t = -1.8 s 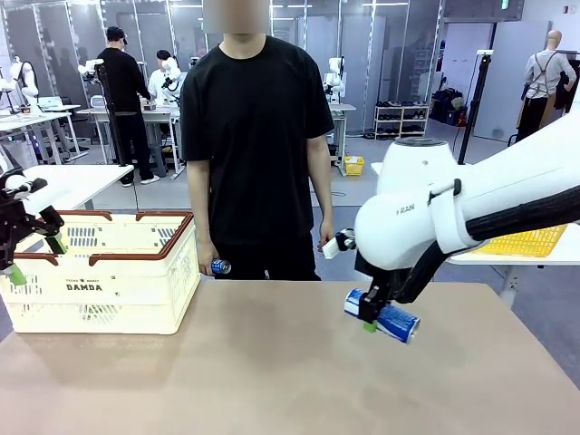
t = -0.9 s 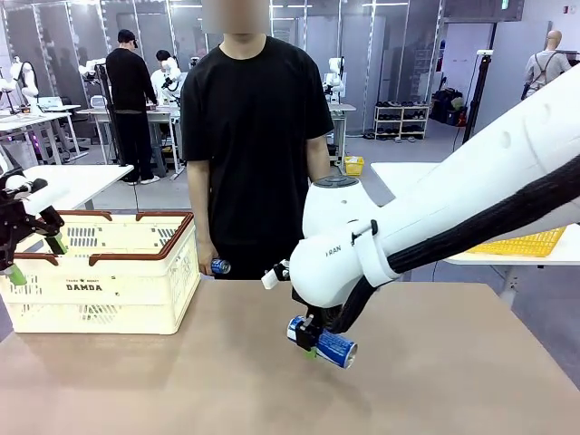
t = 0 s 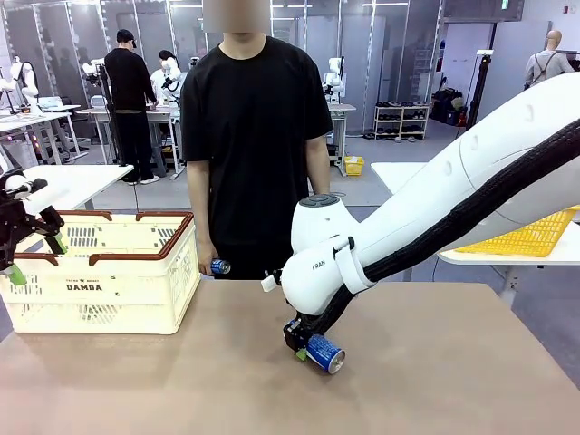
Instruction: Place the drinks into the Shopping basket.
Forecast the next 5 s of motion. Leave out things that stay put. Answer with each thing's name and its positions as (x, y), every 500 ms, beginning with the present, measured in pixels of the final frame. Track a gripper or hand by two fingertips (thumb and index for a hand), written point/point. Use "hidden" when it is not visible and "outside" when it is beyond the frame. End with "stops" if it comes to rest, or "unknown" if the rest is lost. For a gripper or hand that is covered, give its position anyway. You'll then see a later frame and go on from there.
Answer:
robot's left gripper: (20, 284)/(59, 254) (20, 284)/(59, 254) (20, 284)/(59, 254) (20, 284)/(59, 254) (20, 284)/(59, 255) (20, 284)/(59, 255) (44, 278)/(82, 248) (169, 267)/(202, 239) (221, 272)/(252, 249) (221, 271)/(251, 248) (263, 300)/(295, 276)
robot's right gripper: (319, 344)/(302, 356) (324, 338)/(298, 356) (337, 321)/(310, 344) (407, 308)/(378, 332) (507, 325)/(482, 348) (526, 326)/(502, 348) stops

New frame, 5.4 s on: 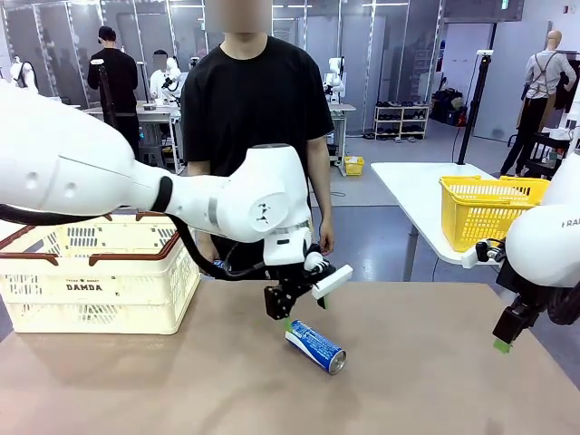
blue drink can: (315, 347) (315, 347) (315, 347) (315, 347) (316, 347) (316, 344) (314, 336) (300, 290) (281, 247) (278, 247) (252, 237)
robot's left gripper: (291, 325)/(323, 303) (307, 337)/(337, 315) (305, 346)/(333, 324) (305, 352)/(331, 330) (310, 354)/(330, 337) (315, 350)/(324, 343) (310, 348)/(325, 335) (295, 293)/(312, 281) (274, 251)/(293, 240) (274, 254)/(293, 242) (246, 242)/(263, 230)

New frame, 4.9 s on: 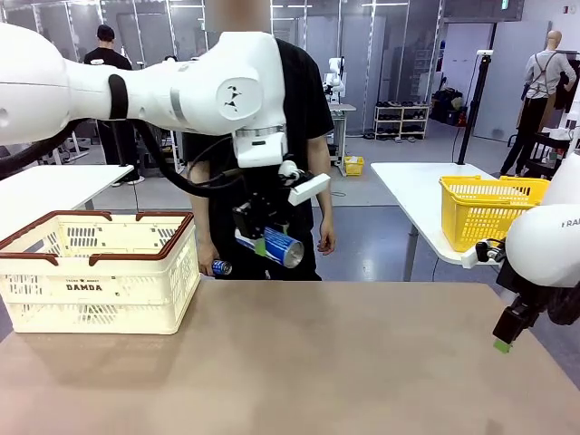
blue drink can: (269, 243) (182, 214) (131, 203) (127, 203) (131, 212) (135, 229) (138, 246) (139, 262) (139, 275) (139, 283) (139, 287)
blue drink can: (218, 267) (218, 267) (218, 267) (219, 267) (217, 267) (219, 268) (220, 268) (226, 268) (237, 266) (246, 265) (255, 266)
hand on the left: (219, 261)/(212, 276) (219, 261)/(212, 276) (219, 261)/(212, 276) (220, 261)/(213, 276) (218, 261)/(211, 276) (220, 261)/(212, 277) (221, 262)/(214, 277) (227, 262)/(219, 277) (237, 260)/(230, 275) (246, 258)/(238, 274) (256, 260)/(247, 275)
hand on the right: (320, 248)/(324, 255) (319, 248)/(323, 255) (319, 248)/(323, 255) (320, 247)/(324, 254) (317, 247)/(322, 254) (316, 245)/(320, 251) (315, 242)/(319, 248) (321, 242)/(325, 248) (332, 243)/(335, 249) (337, 243)/(342, 249) (344, 246)/(348, 251)
robot's left gripper: (261, 248)/(279, 237) (172, 216)/(187, 205) (128, 210)/(143, 200) (123, 210)/(139, 199) (126, 218)/(142, 208) (131, 238)/(147, 228) (132, 255)/(148, 244) (135, 268)/(151, 258) (135, 278)/(150, 269) (137, 286)/(152, 276) (138, 291)/(153, 281)

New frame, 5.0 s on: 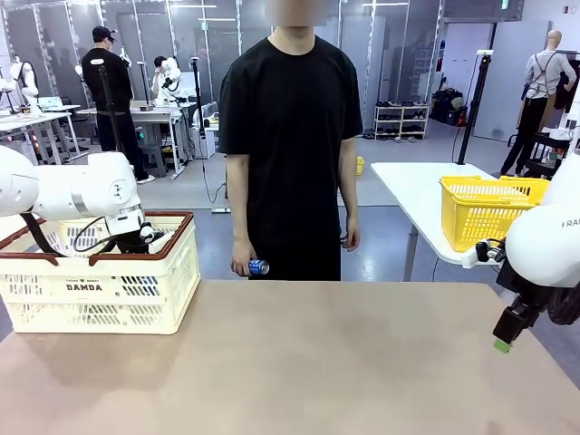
blue drink can: (255, 266) (251, 265) (250, 266) (253, 269) (253, 270) (254, 271) (254, 271) (270, 281) (280, 301) (277, 327) (277, 327)
hand on the left: (256, 260)/(247, 275) (252, 259)/(243, 275) (250, 259)/(243, 276) (253, 262)/(246, 278) (254, 263)/(246, 278) (254, 264)/(246, 280) (255, 265)/(246, 280) (278, 277)/(264, 296) (295, 299)/(271, 320) (298, 313)/(267, 331) (297, 269)/(291, 275)
hand on the right: (344, 246)/(348, 251) (343, 246)/(346, 253) (342, 247)/(346, 253) (344, 246)/(348, 252) (344, 247)/(349, 253) (346, 248)/(350, 254) (346, 248)/(351, 255) (344, 245)/(348, 251) (342, 239)/(346, 244) (342, 232)/(345, 237) (347, 237)/(349, 242)
robot's left gripper: (138, 291)/(153, 281) (140, 294)/(154, 284) (135, 295)/(157, 282) (132, 286)/(156, 270) (128, 265)/(152, 249) (124, 251)/(149, 235) (125, 252)/(149, 236) (125, 241)/(150, 224) (109, 219)/(136, 201) (76, 276)/(114, 252) (62, 300)/(107, 272)

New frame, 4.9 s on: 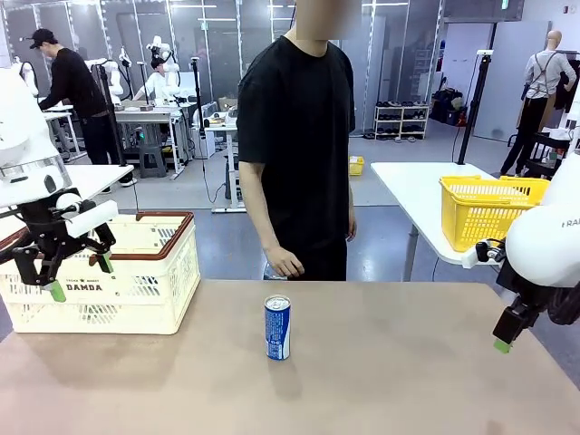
hand on the left: (303, 270)/(296, 275) (275, 266)/(272, 273) (252, 263)/(249, 270) (229, 261)/(227, 267) (204, 256)/(200, 264) (184, 251)/(179, 262) (181, 251)/(177, 262) outside outside outside outside
hand on the right: (347, 237)/(349, 241) (346, 241)/(349, 247) (334, 246)/(337, 252) (323, 250)/(325, 257) (310, 252)/(313, 259) (299, 252)/(303, 258) (295, 248)/(298, 255) (296, 247)/(299, 253) (298, 246)/(302, 252) stops
robot's left gripper: (62, 300)/(107, 272) (63, 300)/(108, 272) (104, 283)/(145, 255) (212, 257)/(246, 232) (262, 268)/(294, 249) (258, 270)/(290, 252) (259, 272)/(291, 255) (266, 300)/(298, 284) (265, 320)/(296, 305) (265, 327)/(294, 312) (271, 325)/(292, 312)

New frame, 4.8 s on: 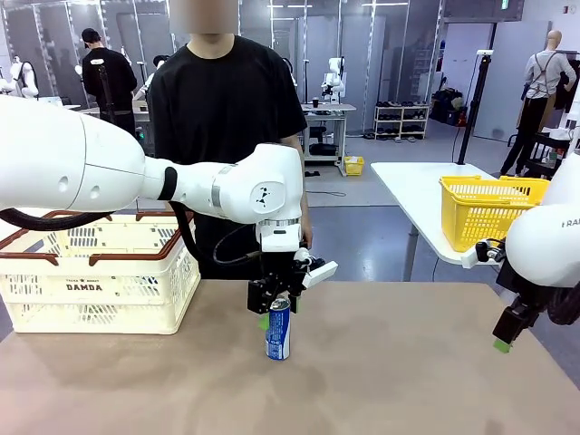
blue drink can: (277, 327) (277, 328) (276, 321) (268, 285) (262, 248) (256, 210) (241, 208) (215, 205) (134, 198) (118, 197) (120, 198)
robot's left gripper: (268, 325)/(293, 310) (275, 326)/(289, 317) (274, 326)/(291, 315) (264, 282)/(282, 273) (251, 216)/(272, 206) (251, 208)/(271, 198) (251, 210)/(271, 199) (209, 204)/(228, 194) (133, 198)/(149, 187) (110, 197)/(124, 185) (112, 199)/(127, 187)

